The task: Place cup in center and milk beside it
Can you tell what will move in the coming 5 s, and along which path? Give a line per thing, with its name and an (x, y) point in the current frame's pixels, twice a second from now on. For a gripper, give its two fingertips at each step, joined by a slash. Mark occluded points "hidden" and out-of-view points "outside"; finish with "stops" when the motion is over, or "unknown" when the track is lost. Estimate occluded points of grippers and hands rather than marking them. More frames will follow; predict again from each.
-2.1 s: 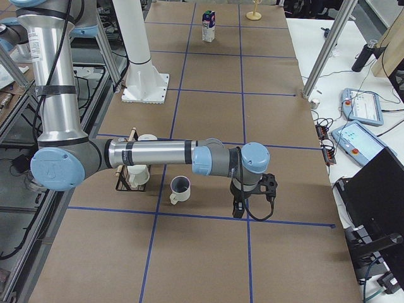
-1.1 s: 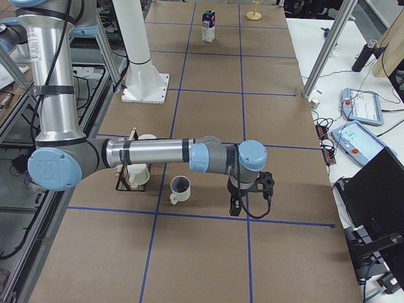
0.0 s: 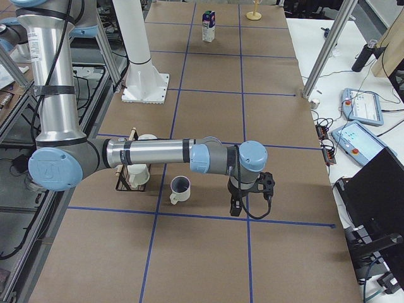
white mug with dark interior: (180, 189) (180, 189) (180, 189) (180, 189) (180, 189) (180, 189) (186, 184) (201, 172) (215, 159) (233, 125) (245, 96)
robot's right gripper: (233, 189)/(233, 211) (235, 187)/(235, 209) (234, 183)/(234, 205) (213, 174)/(217, 194) (190, 175)/(195, 195) (183, 180)/(188, 199) (183, 184)/(187, 199) (188, 189)/(188, 190) (211, 172)/(212, 173) (245, 124)/(245, 125) (247, 90)/(247, 90)

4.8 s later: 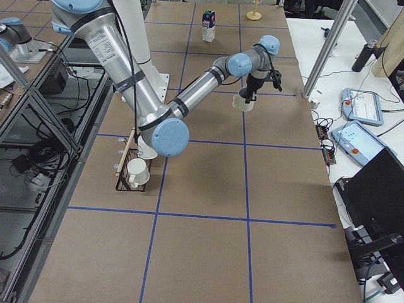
white mug with dark interior: (244, 101) (246, 91) (246, 85) (245, 87) (244, 89) stops
robot's left gripper: outside outside outside outside outside (221, 1)/(217, 6) (211, 5)/(206, 11) (210, 7)/(205, 13) (210, 9)/(205, 15) (210, 12)/(205, 18) (208, 16)/(203, 21)
robot's right gripper: (247, 102)/(247, 103) (250, 85)/(250, 86) (245, 87)/(245, 87) (243, 89)/(243, 92) (250, 80)/(248, 90) (253, 86)/(250, 99) (252, 93)/(251, 106) (252, 95)/(250, 108) (251, 97)/(249, 110) stops

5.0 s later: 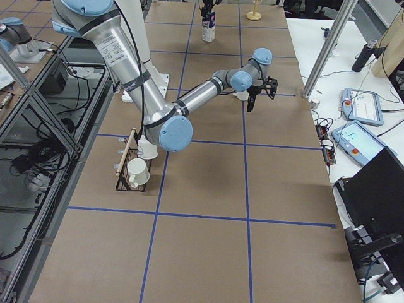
blue and white milk carton: (208, 27) (208, 27) (211, 26) (214, 25) (219, 29) (229, 43) (239, 56) (243, 64) (244, 68) (244, 72) (244, 73)
robot's left gripper: (208, 16)/(203, 21) (207, 16)/(203, 22) (207, 18)/(204, 22) (209, 16)/(207, 19) (220, 16)/(218, 19) (233, 24)/(233, 28) (242, 47)/(243, 51) (244, 58)/(245, 63) (243, 63)/(244, 67) (245, 61)/(247, 68) (247, 38)/(250, 45)

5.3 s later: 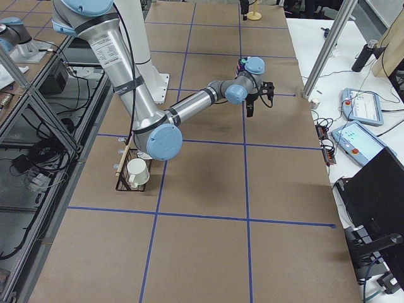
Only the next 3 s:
robot's left gripper: (242, 15)/(244, 21) outside/(235, 6) outside/(232, 1) outside outside/(226, 0) stops
robot's right gripper: (248, 103)/(249, 116) (258, 124)/(259, 140) (261, 157)/(264, 176) (251, 176)/(255, 196) (246, 181)/(246, 203) (245, 188)/(244, 210) (244, 188)/(244, 210)

